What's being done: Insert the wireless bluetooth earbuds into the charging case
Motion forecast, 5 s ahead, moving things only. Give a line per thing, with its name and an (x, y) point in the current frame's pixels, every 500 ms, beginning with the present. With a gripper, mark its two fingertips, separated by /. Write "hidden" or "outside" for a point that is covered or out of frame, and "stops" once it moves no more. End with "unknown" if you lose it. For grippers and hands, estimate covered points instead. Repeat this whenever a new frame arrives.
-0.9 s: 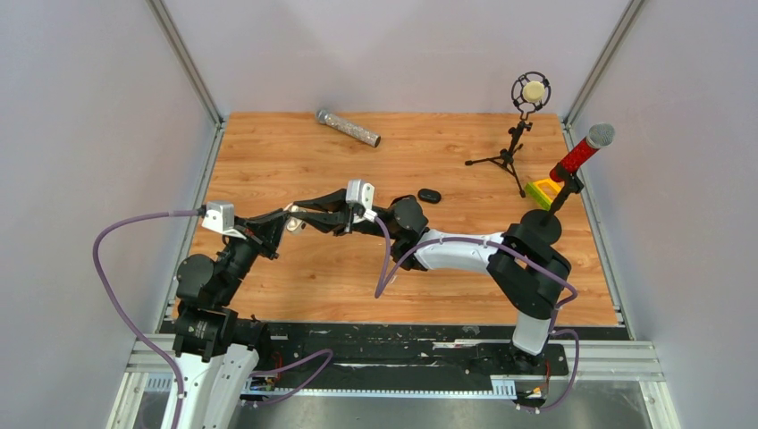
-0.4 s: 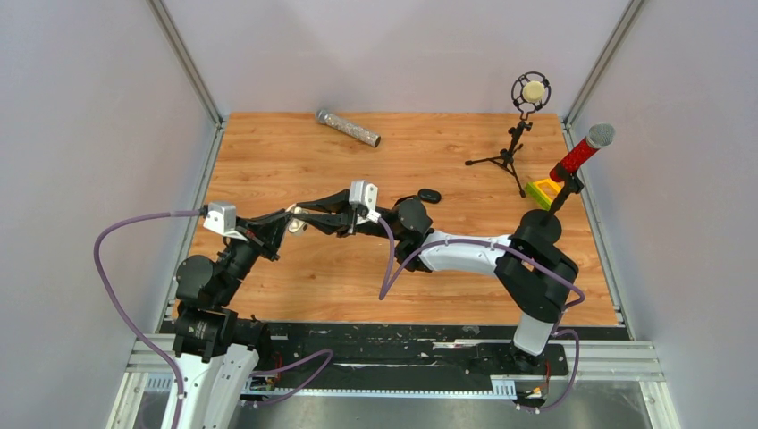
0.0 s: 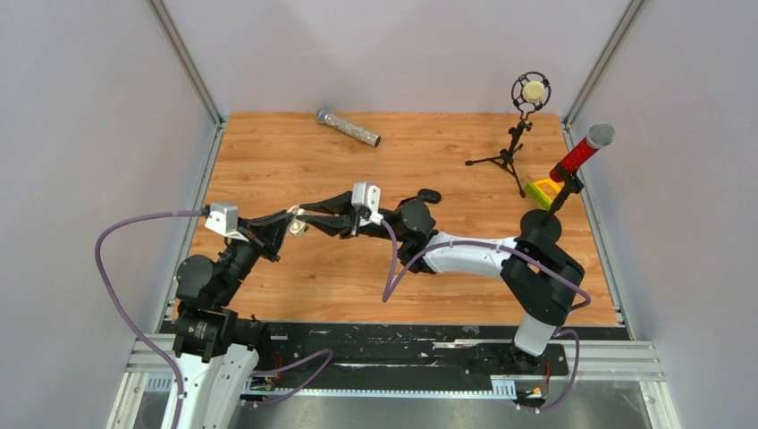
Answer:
white earbud charging case: (296, 220) (296, 220) (295, 219) (295, 219) (296, 219) (297, 218) (296, 218) (295, 216) (300, 219) (311, 229) (317, 233)
robot's left gripper: (288, 211)/(288, 211) (288, 211)/(288, 211) (288, 211)/(288, 211) (289, 210)/(289, 210) (290, 211)/(290, 211) (289, 210)/(289, 210) (288, 209)/(288, 209) (288, 208)/(288, 208) (288, 207)/(288, 207) (306, 220)/(306, 220) (313, 223)/(313, 223)
robot's right gripper: (298, 214)/(300, 207) (299, 214)/(300, 206) (300, 216)/(302, 209) (300, 215)/(302, 208) (300, 213)/(302, 206) (301, 209)/(303, 201) (299, 210)/(301, 202) (298, 220)/(302, 198) (301, 239)/(306, 193) (323, 242)/(322, 207) (324, 249)/(320, 233)

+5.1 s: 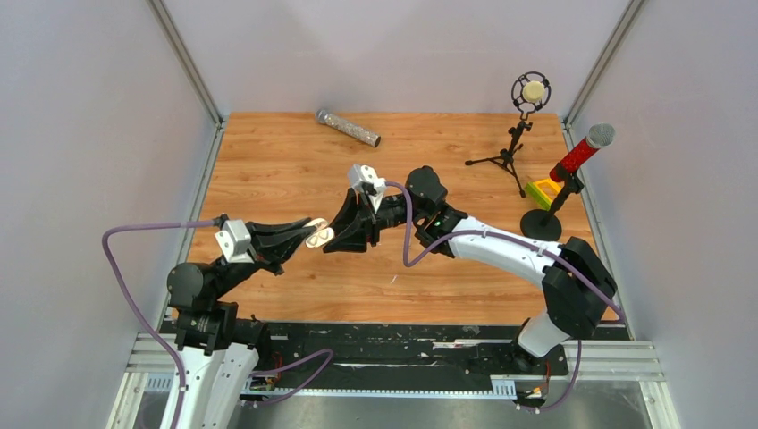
white earbud charging case: (319, 233) (319, 235) (319, 236) (317, 232) (318, 227) (323, 233) (318, 234) (348, 191) (385, 205) stops
robot's left gripper: (313, 223)/(313, 223) (314, 226)/(314, 226) (315, 226)/(315, 226) (311, 220)/(316, 228) (298, 212)/(307, 224) (302, 208)/(309, 214) (310, 217)/(316, 223) (278, 198)/(299, 212) (266, 213)/(295, 222) (261, 212)/(294, 221) (251, 214)/(286, 219)
robot's right gripper: (323, 247)/(320, 237) (324, 254)/(318, 232) (322, 251)/(316, 232) (320, 247)/(317, 238) (321, 237)/(319, 228) (327, 250)/(324, 240) (320, 242)/(317, 232) (349, 197)/(352, 192) (383, 207)/(388, 209) (381, 206)/(396, 212) (415, 178)/(446, 178)

